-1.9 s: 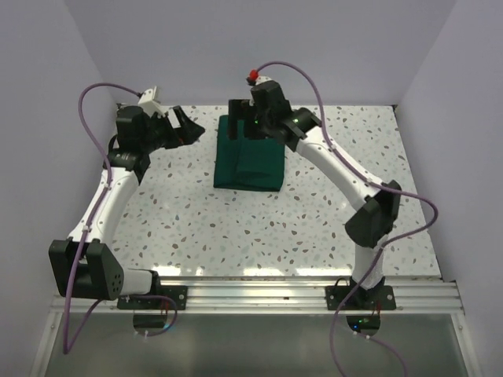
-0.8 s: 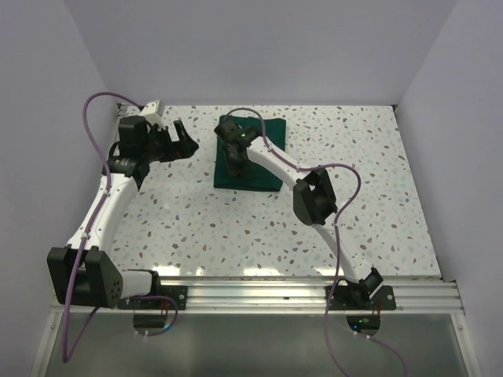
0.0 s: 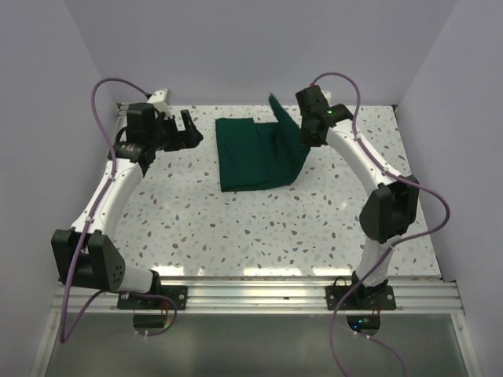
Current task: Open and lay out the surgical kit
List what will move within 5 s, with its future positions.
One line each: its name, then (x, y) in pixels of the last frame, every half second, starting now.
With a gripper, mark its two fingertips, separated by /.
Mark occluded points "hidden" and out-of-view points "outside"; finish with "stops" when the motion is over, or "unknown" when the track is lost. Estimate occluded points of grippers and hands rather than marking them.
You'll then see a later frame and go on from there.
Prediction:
green surgical drape: (261, 152) (275, 160) (275, 160) (274, 160) (268, 159) (261, 159) (255, 159) stops
robot's left gripper: (178, 140)/(202, 137) (231, 146)/(255, 149) (243, 173)/(266, 180) (253, 176)/(255, 177) (220, 152)/(220, 152) (171, 189)/(196, 185) (166, 190)/(192, 186) (164, 194)/(190, 191) (164, 192)/(190, 189) (167, 187)/(193, 184) (166, 184)/(192, 180)
robot's right gripper: (309, 145)/(309, 145) (329, 186)/(355, 187) (339, 167)/(367, 171) (338, 169)/(366, 173) (330, 154)/(358, 158) (318, 147)/(343, 150) (328, 142)/(346, 148) (330, 146)/(331, 146) (331, 144)/(331, 144) (323, 135)/(326, 136) (320, 146)/(320, 146)

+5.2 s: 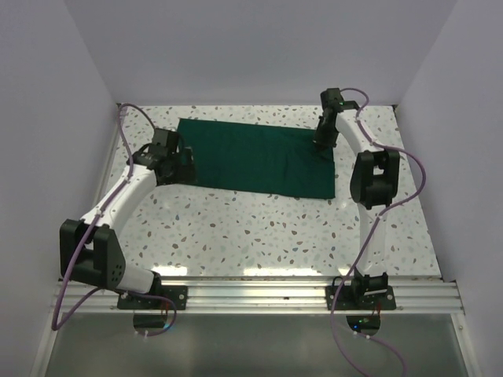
green surgical drape: (255, 159) (252, 174) (247, 194) (244, 207) (244, 207) (245, 207) (246, 205) (247, 201) (248, 199) stops
steel instrument tray: hidden hidden hidden (254, 159) (254, 159) (254, 159) (254, 159) (251, 155) (250, 153) stops
steel scissors: hidden hidden hidden (264, 167) (264, 167) (264, 167) (264, 165) (262, 161) (260, 158) stops
steel tweezers: hidden hidden hidden (254, 160) (254, 160) (254, 160) (254, 160) (251, 156) (250, 153) stops
steel scissors: hidden hidden hidden (266, 167) (266, 167) (266, 167) (265, 166) (263, 162) (262, 158) stops
robot's left gripper: (163, 182)/(190, 178) (162, 157)/(190, 151) (164, 156)/(191, 149) (165, 158)/(191, 150) (166, 149)/(189, 141) (159, 161)/(179, 153) (175, 163)/(177, 162) (177, 162)/(177, 162) (159, 163)/(181, 154) (154, 176)/(178, 167) (154, 189)/(178, 180)
robot's right gripper: (318, 151)/(318, 151) (298, 201)/(298, 201) (324, 267)/(324, 267) (303, 231)/(333, 231) (309, 167)/(333, 177) (322, 159)/(342, 167) (331, 160)/(331, 160) (324, 142)/(324, 142) (321, 134)/(337, 144) (271, 130)/(285, 134) (261, 147)/(273, 148)

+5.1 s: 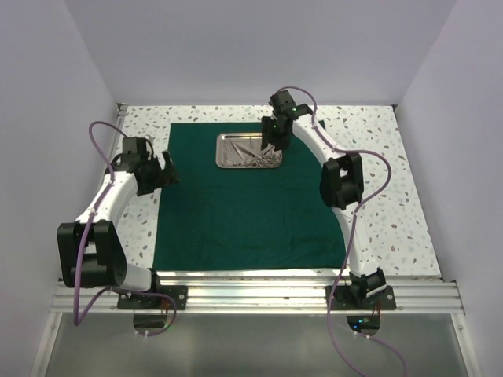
steel scissors: (259, 156) (259, 156) (259, 156) (261, 155) (269, 152) (293, 168) (302, 216) (299, 222) stops
robot's left gripper: (154, 190)/(178, 181) (154, 190)/(178, 182) (154, 190)/(178, 182) (154, 190)/(178, 182) (152, 192)/(176, 184) (153, 194)/(177, 185) (158, 194)/(182, 185) (151, 189)/(175, 178) (151, 187)/(173, 176) stops
robot's right gripper: (262, 150)/(274, 150) (264, 159)/(276, 158) (266, 161)/(275, 160) (271, 160)/(274, 159) (274, 152)/(278, 152) (305, 185)/(310, 187) (293, 221)/(311, 230) (274, 160)/(297, 167) (249, 140)/(266, 141) (240, 143)/(254, 143) (246, 150)/(257, 149)

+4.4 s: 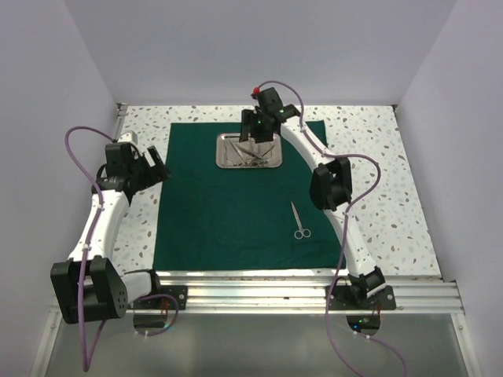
steel tweezers: (248, 152) (252, 152) (255, 152) (257, 149) (256, 145) (248, 198) (253, 211) (257, 222) stops
robot's left gripper: (147, 182)/(168, 172) (147, 186)/(169, 177) (149, 187)/(170, 178) (152, 186)/(173, 178) (160, 187)/(181, 180) (170, 190)/(190, 183) (171, 188)/(191, 182) (179, 160)/(199, 154) (224, 131)/(243, 128) (230, 139)/(247, 136) (237, 148)/(253, 144)
robot's right gripper: (240, 142)/(255, 142) (244, 151)/(256, 149) (255, 151)/(258, 150) (257, 148)/(257, 148) (257, 143)/(257, 143) (248, 200)/(248, 200) (243, 212)/(259, 213) (238, 181)/(257, 181) (281, 189)/(303, 189) (307, 204)/(330, 205) (325, 215)/(351, 214)

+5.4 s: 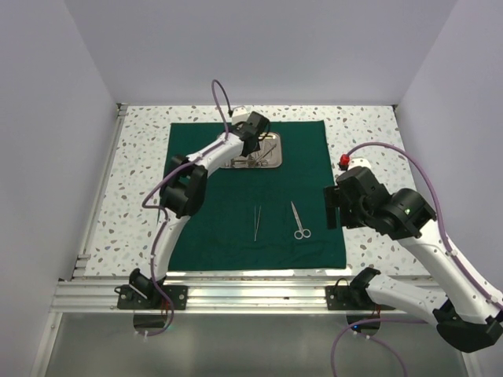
steel tweezers: hidden hidden (240, 152) (237, 152) (237, 152) (237, 152) (238, 145) hidden (268, 219) stops
robot's left gripper: (232, 152)/(248, 147) (227, 142)/(244, 138) (224, 147)/(239, 142) (229, 148)/(234, 147) (233, 148)/(235, 148) (235, 148)/(236, 148) (238, 146)/(238, 146) (263, 183)/(263, 183) (266, 216)/(270, 216) (261, 175)/(270, 175) (256, 150)/(267, 152)
robot's right gripper: (330, 218)/(357, 214) (330, 220)/(357, 216) (330, 222)/(357, 219) (330, 222)/(356, 221) (329, 223)/(355, 223) (329, 223)/(356, 223) (330, 222)/(356, 223) (330, 224)/(356, 224) (332, 226)/(357, 227) stops

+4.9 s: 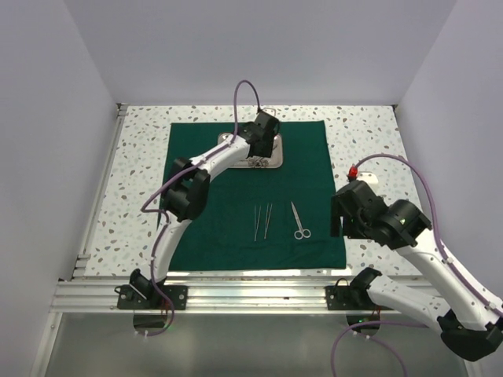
steel scissors: (263, 156) (263, 156) (260, 156) (255, 155) (257, 158) (293, 201) (299, 213) (305, 225) stops
robot's left gripper: (255, 151)/(266, 153) (258, 150)/(267, 152) (260, 151)/(260, 151) (257, 149)/(257, 149) (255, 128)/(255, 128) (298, 194)/(298, 194) (302, 210)/(303, 210) (308, 205)/(316, 205) (251, 141)/(257, 141) (240, 153)/(246, 154) (240, 153)/(247, 154)
robot's right gripper: (335, 228)/(361, 228) (335, 225)/(361, 225) (334, 224)/(361, 224) (334, 224)/(361, 224) (334, 223)/(361, 224) (340, 214)/(367, 216) (343, 217)/(370, 220) (343, 220)/(370, 223) (341, 217)/(367, 220) (333, 213)/(360, 214) (331, 211)/(358, 213)

